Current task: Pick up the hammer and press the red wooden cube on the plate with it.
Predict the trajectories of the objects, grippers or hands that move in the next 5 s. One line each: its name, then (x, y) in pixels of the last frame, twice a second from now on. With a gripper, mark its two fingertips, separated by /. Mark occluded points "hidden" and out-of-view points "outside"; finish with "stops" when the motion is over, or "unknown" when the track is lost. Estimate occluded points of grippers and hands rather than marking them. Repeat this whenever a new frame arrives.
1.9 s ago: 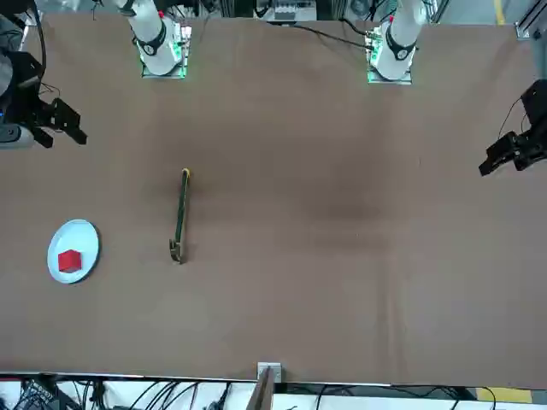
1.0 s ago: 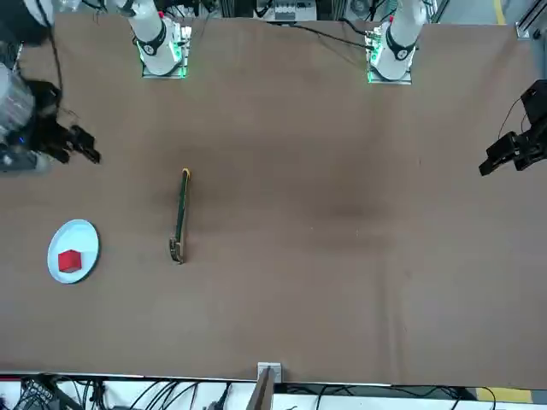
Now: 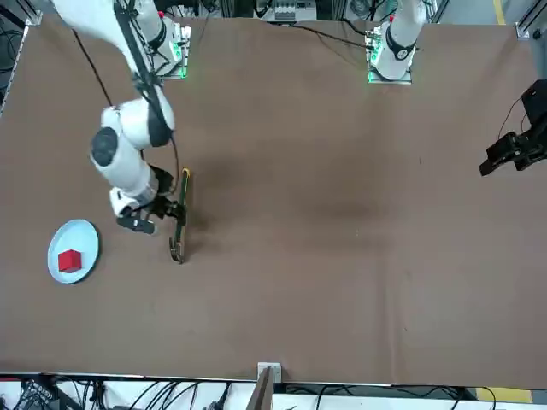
green-handled hammer: (179, 219) (179, 219) (179, 219) (178, 220) (160, 224) (105, 223) (52, 219) (64, 215) (67, 225) (60, 222) (61, 223)
left gripper: (182, 222)/(185, 212) (184, 231)/(190, 221) (183, 237)/(188, 226) (180, 238)/(185, 230) (160, 243)/(165, 235) (105, 244)/(110, 236) (56, 238)/(60, 232) (67, 236)/(71, 230) (69, 244)/(73, 238) (64, 241)/(67, 235) (65, 242)/(69, 236)

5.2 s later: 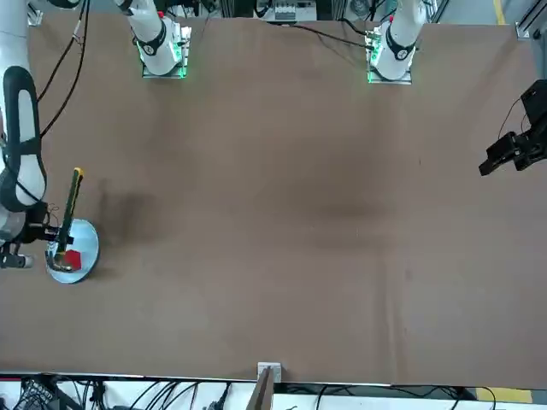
green-handled hammer: (66, 225) (66, 223) (67, 222) (80, 222) (112, 218) (165, 220) (187, 217) stops
left gripper: (70, 244)/(74, 238) (70, 242)/(74, 236) (70, 240)/(74, 234) (85, 241)/(88, 234) (117, 237)/(120, 230) (169, 239)/(172, 232) (190, 235)/(194, 229) (192, 233)/(196, 227) (191, 234)/(198, 226) (187, 230)/(194, 222) (169, 219)/(174, 208)

